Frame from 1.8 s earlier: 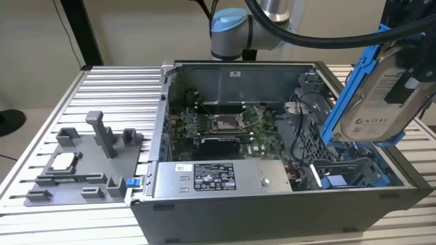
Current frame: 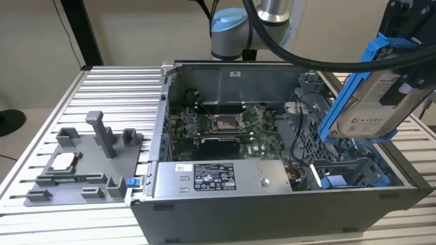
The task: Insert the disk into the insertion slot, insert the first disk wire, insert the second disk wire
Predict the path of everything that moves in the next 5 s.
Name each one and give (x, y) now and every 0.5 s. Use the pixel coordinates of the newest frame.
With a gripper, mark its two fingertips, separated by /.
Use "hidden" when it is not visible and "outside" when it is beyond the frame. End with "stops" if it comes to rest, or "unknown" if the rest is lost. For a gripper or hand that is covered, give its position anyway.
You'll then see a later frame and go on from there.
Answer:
hard disk in blue caddy: (375, 91) (375, 96) (375, 100) (375, 104) (375, 109) (375, 110) (375, 112) (374, 113) (373, 116) (370, 121) (368, 126)
gripper: (381, 96)/(381, 96) (383, 99)/(383, 99) (385, 105)/(385, 105) (385, 110)/(385, 110) (385, 113)/(385, 113) (384, 116)/(384, 116) (384, 116)/(384, 116) (384, 117)/(384, 117) (382, 120)/(382, 120) (380, 125)/(380, 125) (377, 129)/(377, 129)

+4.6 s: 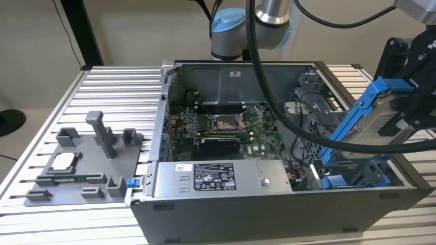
hard disk in blue caddy: (369, 122) (367, 126) (365, 130) (363, 133) (362, 136) (360, 138) (358, 140) (357, 142) (355, 145) (353, 148) (351, 151)
gripper: (379, 125)/(379, 125) (377, 130)/(377, 130) (375, 133)/(375, 133) (374, 135)/(374, 135) (372, 137)/(372, 137) (370, 138)/(370, 138) (368, 139)/(368, 139) (366, 141)/(366, 141) (364, 144)/(364, 144) (361, 148)/(361, 148) (358, 151)/(358, 151)

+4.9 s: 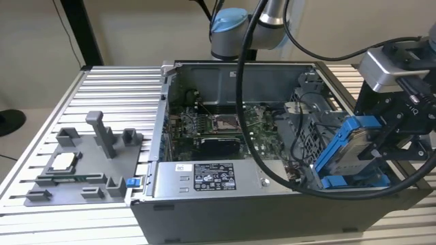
hard disk in blue caddy: (352, 150) (350, 152) (348, 157) (339, 174) (337, 178) stops
gripper: (358, 151)/(358, 151) (357, 152)/(357, 152) (349, 126)/(376, 173) (353, 121)/(381, 168) (354, 114)/(383, 161) (345, 108)/(371, 152) (340, 107)/(366, 147) (340, 109)/(368, 148) (340, 113)/(369, 150) stops

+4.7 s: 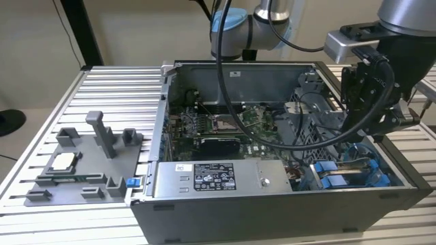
black disk cable with connector: (339, 142) (339, 142) (339, 142) (339, 142) (339, 142) (340, 141) (341, 139) (341, 138) (344, 136) (347, 136) (349, 136)
gripper: (340, 113)/(368, 150) (340, 114)/(368, 151) (337, 113)/(364, 150) (340, 122)/(356, 143) (346, 135)/(346, 135) (346, 136)/(346, 136) (353, 140)/(353, 140) (359, 145)/(359, 145) (364, 148)/(364, 148) (367, 151)/(367, 151) (369, 152)/(369, 152)

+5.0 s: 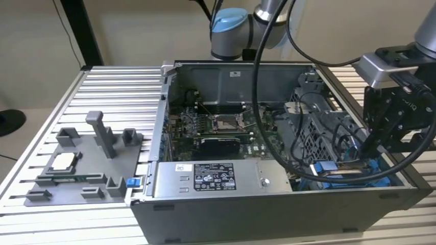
gripper: (369, 152)/(369, 152) (369, 154)/(369, 154) (367, 156)/(367, 156) (365, 156)/(365, 156) (363, 154)/(363, 154) (363, 156)/(363, 156) stops

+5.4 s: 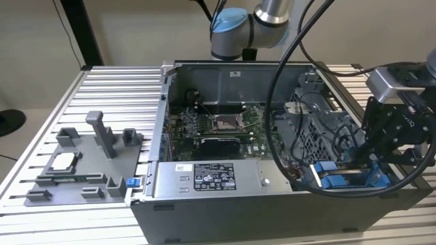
gripper: (360, 158)/(360, 158) (360, 158)/(360, 158) (359, 158)/(359, 158) (360, 158)/(360, 158) (358, 161)/(358, 161) (352, 138)/(373, 180) (358, 130)/(380, 172) (364, 121)/(388, 164) (364, 115)/(390, 158) (363, 113)/(388, 155) (364, 110)/(392, 152)

